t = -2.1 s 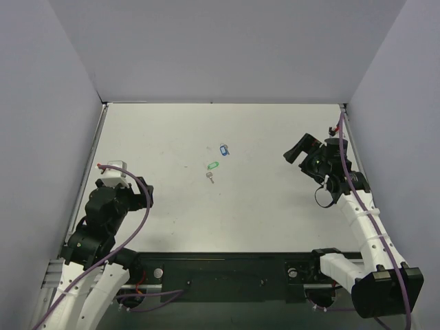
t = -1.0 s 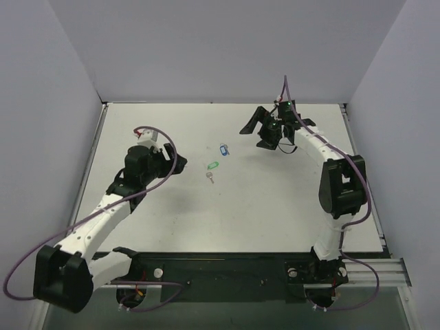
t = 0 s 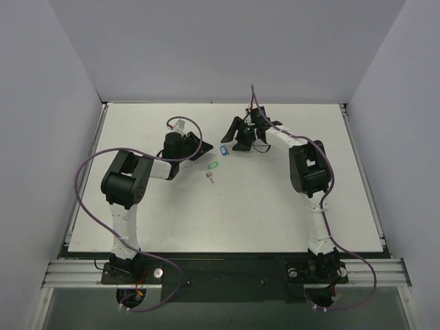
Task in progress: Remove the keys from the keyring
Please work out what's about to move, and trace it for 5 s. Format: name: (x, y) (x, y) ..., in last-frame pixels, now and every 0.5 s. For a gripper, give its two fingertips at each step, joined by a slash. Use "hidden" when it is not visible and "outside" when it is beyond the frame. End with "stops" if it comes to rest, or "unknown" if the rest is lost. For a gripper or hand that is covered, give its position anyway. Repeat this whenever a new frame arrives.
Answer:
robot's left gripper: (208, 149)/(212, 146) (213, 152)/(215, 150) (214, 152)/(216, 150) (214, 150)/(216, 149) (216, 149)/(218, 148) (217, 149)/(218, 148) (217, 149)/(218, 148) (218, 149)/(219, 148) (218, 149)/(219, 148) (217, 149)/(218, 148) (212, 151)/(217, 146)
robot's right gripper: (222, 143)/(232, 149) (217, 145)/(225, 149) (218, 144)/(225, 148) (223, 140)/(229, 145) (219, 146)/(226, 150) (218, 143)/(223, 146) (221, 144)/(226, 148) (219, 144)/(223, 148) (218, 145)/(221, 148) (221, 148)/(221, 149) (223, 150)/(224, 151)

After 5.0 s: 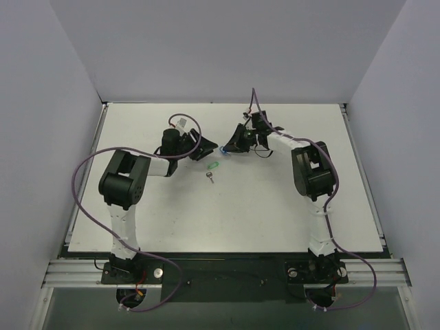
keyring with blue tag and key: (224, 150) (222, 174) (221, 197) (225, 207) (226, 209) (228, 214) (230, 215) (232, 216) (233, 215) (232, 216) (234, 204)
robot's left gripper: (212, 151)/(217, 145) (193, 140)/(202, 137) (181, 173)/(187, 176) (203, 195)/(207, 201) (215, 199)/(219, 208) (221, 206)/(224, 214) (226, 207)/(227, 213) (228, 208)/(230, 216) (230, 210)/(232, 214) (232, 213)/(232, 213) (235, 202)/(235, 202)
robot's right gripper: (223, 150)/(224, 151) (219, 162)/(220, 162) (225, 195)/(226, 194) (226, 205)/(227, 204) (227, 211)/(229, 210) (228, 213)/(229, 212) (229, 215)/(230, 214) (232, 215)/(233, 214) (232, 213)/(233, 212) (235, 213)/(236, 212) (225, 205)/(238, 192)

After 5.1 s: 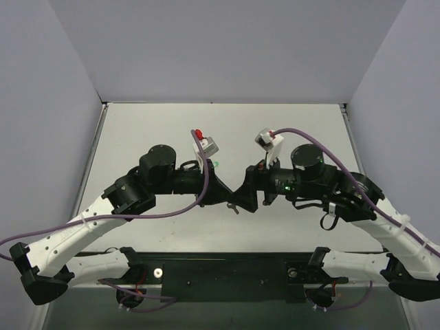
keyring with blue tag and key: (234, 201) (232, 173) (229, 155) (228, 152) (228, 151) (226, 155) (219, 168) (216, 182) (219, 197) stops
robot's left gripper: (235, 196)/(235, 196) (232, 170)/(232, 170) (226, 154)/(226, 154) (226, 151)/(226, 151) (227, 151)/(227, 151) (227, 150)/(227, 150) (204, 153)/(209, 157) (169, 168)/(179, 168) (198, 187)/(206, 189) (211, 202)/(213, 203) (217, 201)/(216, 202)
robot's right gripper: (229, 198)/(243, 185) (238, 176)/(246, 168) (236, 161)/(235, 158) (229, 157)/(229, 156) (228, 156)/(228, 155) (226, 156)/(226, 155) (220, 164)/(220, 164) (223, 179)/(224, 179) (221, 191)/(222, 192) (220, 195)/(221, 196) (217, 193)/(218, 193)

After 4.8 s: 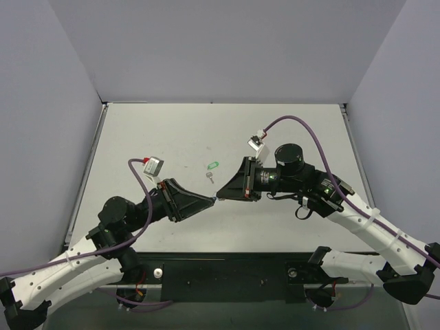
keyring with blue tag and key: (217, 199) (216, 199) (218, 200) (221, 199) (221, 198) (221, 198) (223, 198) (222, 199) (222, 210) (223, 212) (224, 213)
robot's right gripper: (217, 194)/(218, 194) (217, 192)/(217, 193) (219, 193)/(220, 193) (221, 192)/(221, 193) (223, 190)/(223, 191) (223, 191)/(223, 191) (222, 194)/(223, 194) (223, 195)/(223, 196) (224, 205)/(224, 205) stops

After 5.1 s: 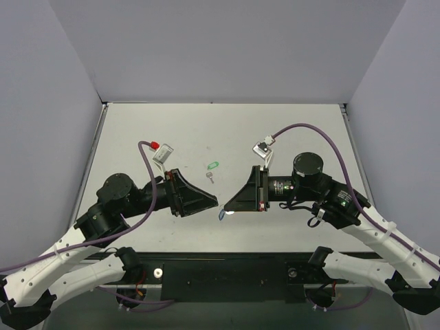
keyring with blue tag and key: (224, 213) (224, 213) (223, 212) (223, 207) (221, 196) (223, 194) (225, 194) (227, 202) (228, 205) (226, 203) (227, 197)
robot's left gripper: (216, 198)/(218, 201) (221, 202)/(221, 204) (223, 205)/(223, 205) (221, 197)/(221, 197) (215, 187)/(215, 187) (208, 187)/(211, 186) (201, 177)/(210, 183) (219, 183)/(218, 187) (220, 187)/(219, 190) (225, 193)/(225, 195) (228, 195)/(228, 195)
robot's right gripper: (225, 207)/(225, 208) (225, 207)/(225, 207) (225, 206)/(225, 206) (224, 200)/(225, 200) (222, 188)/(223, 188) (220, 183)/(221, 183) (226, 188)/(227, 188) (230, 197)/(230, 197) (228, 198)/(228, 197) stops

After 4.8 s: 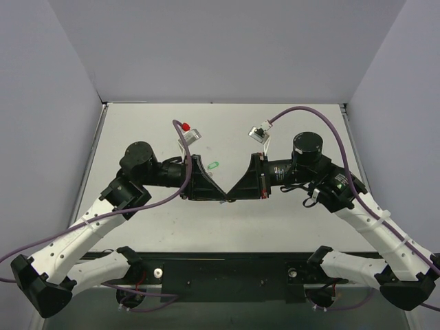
keyring with blue tag and key: (226, 199) (228, 195) (227, 181) (223, 190) (226, 199) (230, 196) (228, 195) (224, 193) (226, 194) (228, 192) (229, 187)
robot's left gripper: (227, 197)/(227, 197) (228, 186)/(228, 186) (228, 171)/(228, 171) (213, 173)/(219, 174) (214, 180)/(214, 186) (209, 171)/(214, 181) (211, 175)/(213, 185) (215, 180)/(215, 186) (224, 186)/(224, 188) (225, 187)/(225, 187) (225, 181)/(225, 181)
robot's right gripper: (226, 197)/(226, 196) (226, 186)/(226, 186) (225, 171)/(226, 171) (222, 183)/(223, 182) (225, 193)/(226, 193) (231, 189)/(232, 189) (230, 187)/(231, 187) (224, 184)/(225, 184) (223, 184)/(223, 183) (223, 182)/(224, 182) (223, 176)/(224, 176)

